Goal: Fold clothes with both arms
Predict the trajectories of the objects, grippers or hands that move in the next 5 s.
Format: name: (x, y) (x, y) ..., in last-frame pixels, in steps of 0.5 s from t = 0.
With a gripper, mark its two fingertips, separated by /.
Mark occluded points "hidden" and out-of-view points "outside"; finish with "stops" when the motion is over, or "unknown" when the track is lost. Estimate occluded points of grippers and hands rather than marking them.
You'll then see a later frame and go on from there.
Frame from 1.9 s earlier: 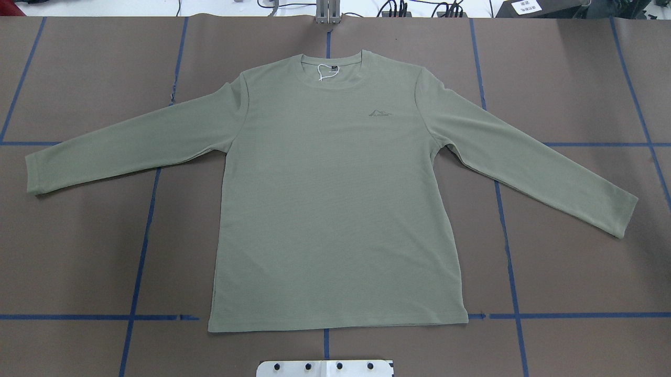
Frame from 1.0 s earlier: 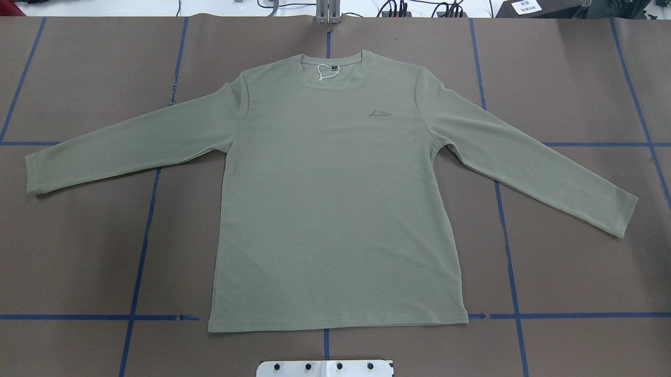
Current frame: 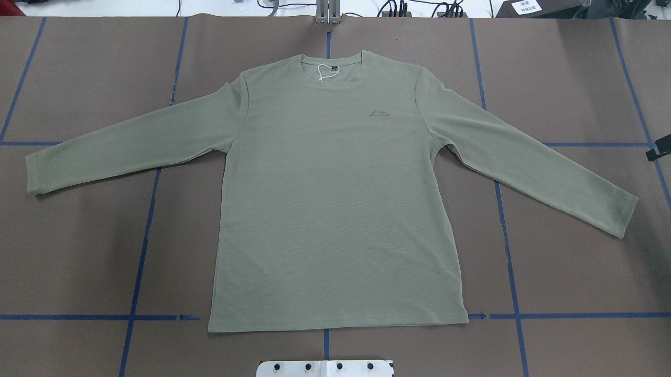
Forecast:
green long-sleeve shirt: (332, 188) (332, 188) (332, 188) (332, 188) (332, 188) (331, 188) (327, 188) (319, 188) (307, 189) (301, 190) (298, 191)
robot's right gripper: (651, 158)/outside (623, 175)/(654, 179) (621, 190)/(650, 195) (622, 196)/(645, 200) (625, 200)/(638, 202) (627, 198)/(628, 198) (611, 186)/(612, 186) (538, 158)/(539, 159) (407, 112)/(408, 112) (294, 86)/(295, 87) (237, 101)/(238, 102)

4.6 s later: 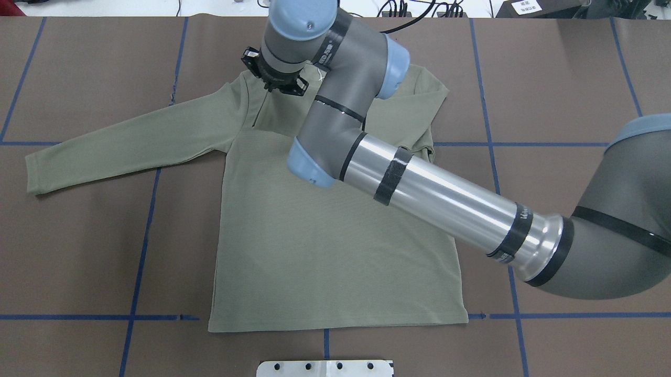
robot's left gripper: outside outside outside outside (13, 123)/(42, 131) (5, 138)/(34, 145) (5, 146)/(31, 152) (13, 155)/(36, 160) (20, 161)/(41, 165) (26, 163)/(45, 167) (37, 162)/(46, 164)
robot's right gripper: (272, 87)/(273, 88) (227, 105)/(229, 106) (221, 108)/(222, 109) (213, 100)/(224, 105) (195, 84)/(233, 106) (252, 71)/(289, 96) (340, 77)/(374, 102) (369, 84)/(402, 108) stops

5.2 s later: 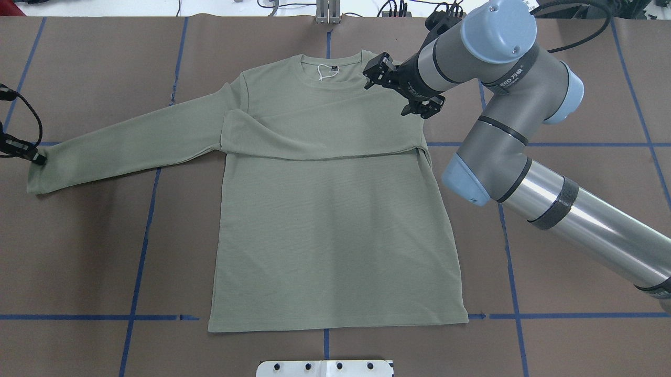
green long-sleeve shirt: (298, 192) (302, 192) (316, 193) (329, 195) (335, 197) stops
robot's left gripper: (44, 161)/(46, 161) (69, 150)/(69, 150) (141, 113)/(142, 112) (294, 84)/(295, 84) (389, 92)/(389, 92) (407, 108)/(408, 108) (408, 114)/(427, 104) (381, 140)/(405, 127) (318, 172)/(343, 161) (277, 193)/(301, 183) (265, 203)/(291, 192)
robot's right gripper: (368, 87)/(402, 111) (385, 89)/(418, 113) (475, 92)/(509, 112) (571, 105)/(608, 116) (608, 110)/(646, 117) (614, 115)/(651, 122) (614, 115)/(651, 122) (562, 125)/(596, 139) (490, 182)/(523, 200) (457, 248)/(491, 267) (449, 302)/(485, 321)

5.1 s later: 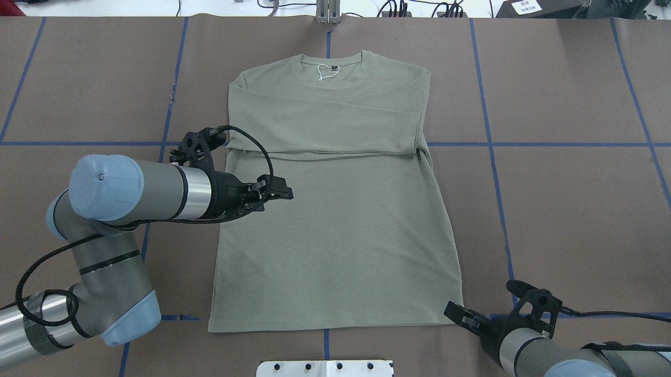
robot's left gripper: (264, 204)/(290, 194) (263, 208)/(290, 198) (263, 209)/(290, 198) (260, 210)/(287, 199) (251, 219)/(278, 207) (234, 255)/(264, 240) (212, 308)/(243, 290) (210, 331)/(240, 314) (207, 333)/(233, 318) (213, 326)/(216, 324) (226, 336)/(228, 335)
robot's right gripper: (450, 305)/(486, 323) (451, 311)/(485, 327) (450, 312)/(480, 326) (461, 316)/(466, 319) (460, 315)/(461, 315) (460, 317)/(461, 317) (460, 317)/(461, 318) (460, 318)/(461, 318) (460, 318)/(461, 318) (460, 318)/(461, 318) (461, 325)/(462, 325)

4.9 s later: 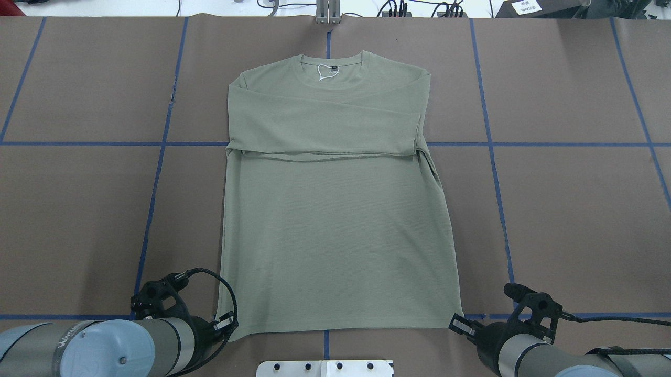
green long-sleeve shirt: (335, 199) (340, 213) (337, 176) (335, 158) (334, 141) (333, 134) stops
robot's left gripper: (224, 333)/(225, 332) (235, 333)/(236, 332) (237, 229)/(239, 229) (226, 132)/(228, 132) (222, 93)/(224, 92) (221, 85)/(223, 84) (223, 81)/(224, 81) (221, 83)/(227, 81) (219, 82)/(229, 79) stops
robot's right gripper: (460, 322)/(461, 323) (480, 327)/(482, 327) (464, 249)/(465, 249) (449, 147)/(450, 147) (440, 98)/(441, 98) (432, 81)/(433, 82) (437, 78)/(438, 79) (431, 73)/(432, 74) (418, 66)/(434, 74) (427, 114)/(452, 131) (439, 153)/(463, 171)

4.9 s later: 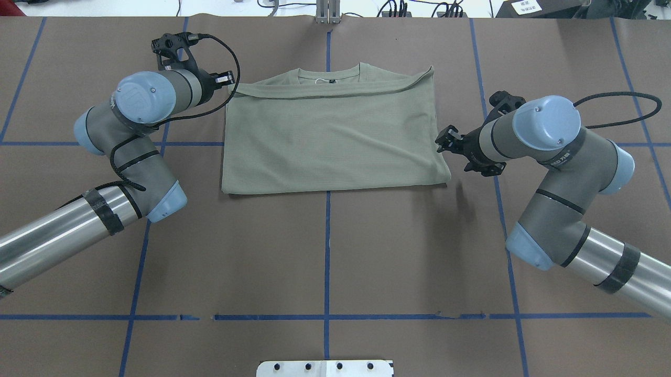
green long-sleeve shirt: (333, 131) (333, 131) (333, 131) (346, 142) (378, 176) (405, 223) (418, 259) (419, 263) stops
robot's left gripper: (215, 81)/(229, 78) (215, 81)/(228, 78) (213, 82)/(226, 79) (213, 82)/(227, 79) (216, 79)/(229, 76) (222, 88)/(236, 85) (230, 91)/(244, 86) (244, 114)/(258, 108) (264, 192)/(282, 182) (278, 235)/(299, 225) (278, 239)/(298, 229)
robot's right gripper: (440, 150)/(465, 167) (431, 166)/(455, 182) (440, 174)/(444, 177) (449, 184)/(451, 185) (494, 253)/(495, 254) (491, 342)/(493, 343) outside outside (477, 270)/(516, 298) (473, 219)/(508, 248) (475, 215)/(508, 244)

